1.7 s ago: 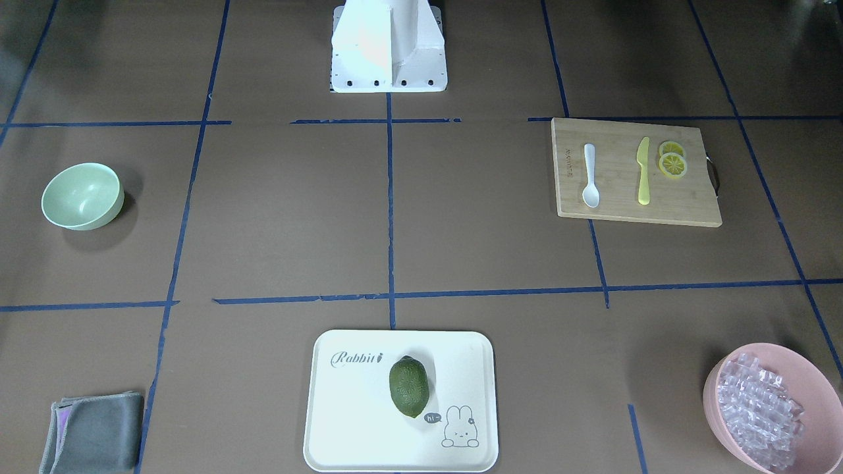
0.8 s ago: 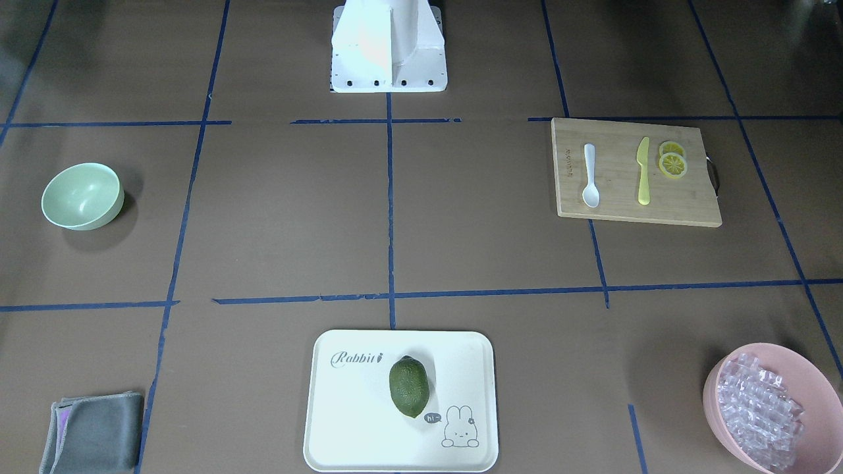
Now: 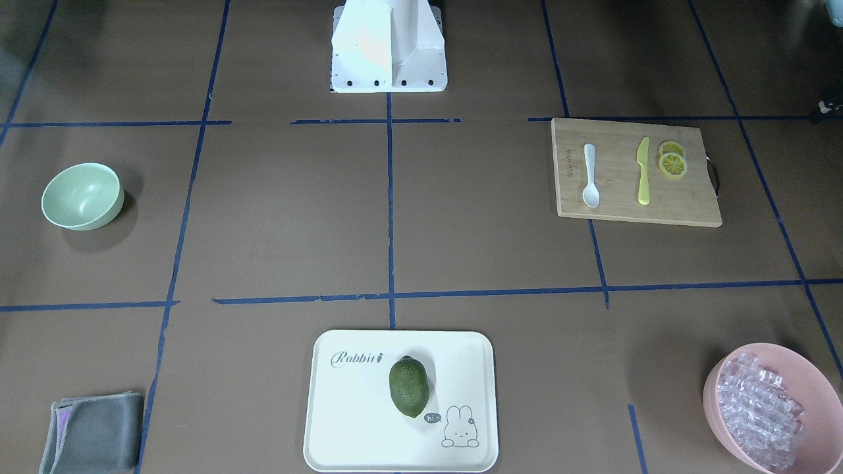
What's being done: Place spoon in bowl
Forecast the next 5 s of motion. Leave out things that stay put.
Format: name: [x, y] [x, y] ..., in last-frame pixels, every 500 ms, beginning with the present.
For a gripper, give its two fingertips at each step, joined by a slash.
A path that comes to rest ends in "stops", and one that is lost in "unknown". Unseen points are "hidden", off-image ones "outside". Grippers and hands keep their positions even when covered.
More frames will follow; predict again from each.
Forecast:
mint green bowl: [83, 196] [83, 196] [83, 196] [83, 196] [83, 196] [123, 194] [203, 188] [283, 183] [343, 191] [386, 196] [387, 196]
robot's left gripper: outside/[810, 119] [840, 132]/[796, 123] [836, 135]/[792, 124] stops
robot's right gripper: outside outside [27, 199]/outside [71, 198]/[25, 204] [76, 196]/[40, 200] [62, 193]/[59, 194] [135, 194]/[132, 194] [255, 188]/[252, 189] [338, 191]/[336, 191] [355, 195]/[353, 195] [360, 194]/[353, 194]

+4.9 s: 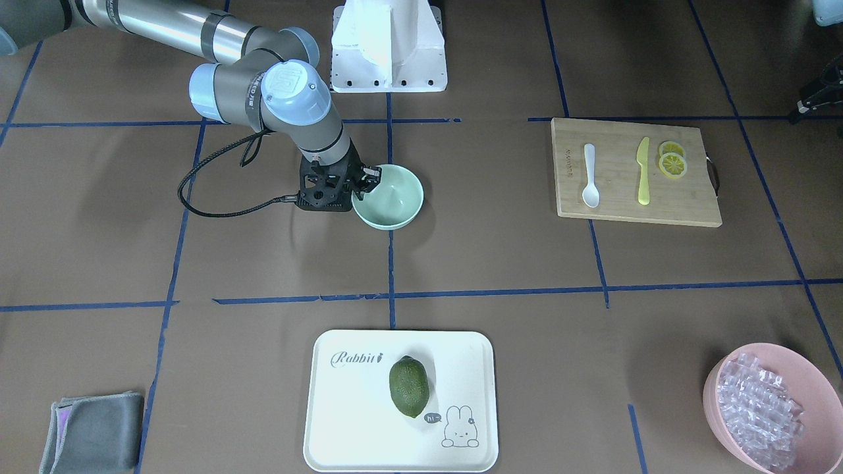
white plastic spoon: [590, 178] [590, 178] [590, 178] [590, 178] [590, 178] [590, 178] [590, 178] [589, 177] [588, 175] [528, 165] [464, 158]
robot's left gripper: [832, 133]/[788, 120] [809, 139]/[765, 126] [730, 154]/[688, 139] [664, 167]/[622, 153] [625, 174]/[582, 164] [614, 181]/[573, 172] [607, 186]/[572, 179] [595, 184]/[580, 181] [588, 182]/[582, 181] [553, 165]/[546, 164] [456, 163]/[449, 160]
robot's right gripper: [359, 194]/[354, 194] [357, 181]/[328, 181] [241, 165]/[196, 164] [122, 163]/[75, 160] [73, 160]/[24, 159] [71, 162]/[21, 161] [70, 163]/[20, 162] [71, 163]/[20, 162] [71, 163]/[21, 163] [65, 165]/[14, 164] [55, 170]/[4, 167]

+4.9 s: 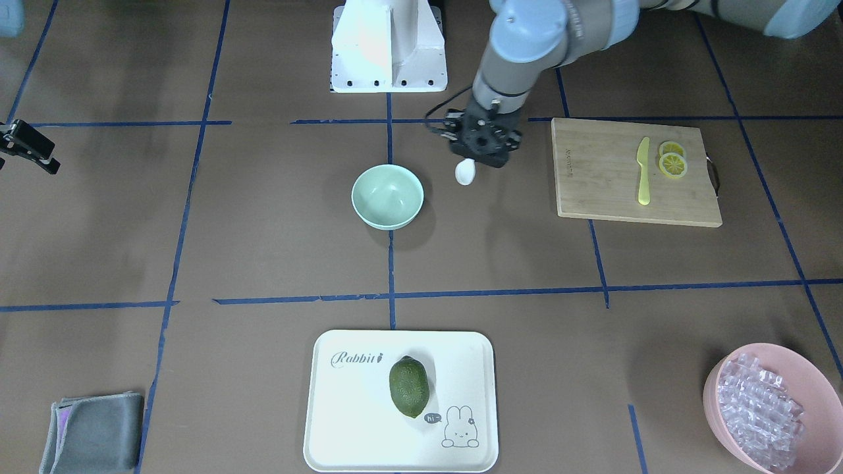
white plastic spoon: [469, 155] [440, 168] [411, 181] [395, 188] stops
robot's left gripper: [472, 160]/[465, 157] [407, 183]/[400, 180] [397, 195]/[390, 192] [411, 198]/[374, 187] [465, 197]/[424, 185] [641, 199]/[594, 184] [840, 165]/[788, 154] outside outside outside outside
robot's right gripper: [55, 170]/[4, 167] [55, 170]/[3, 168] [55, 171]/[4, 168] [55, 172]/[4, 169] [41, 174]/outside outside outside outside outside outside outside

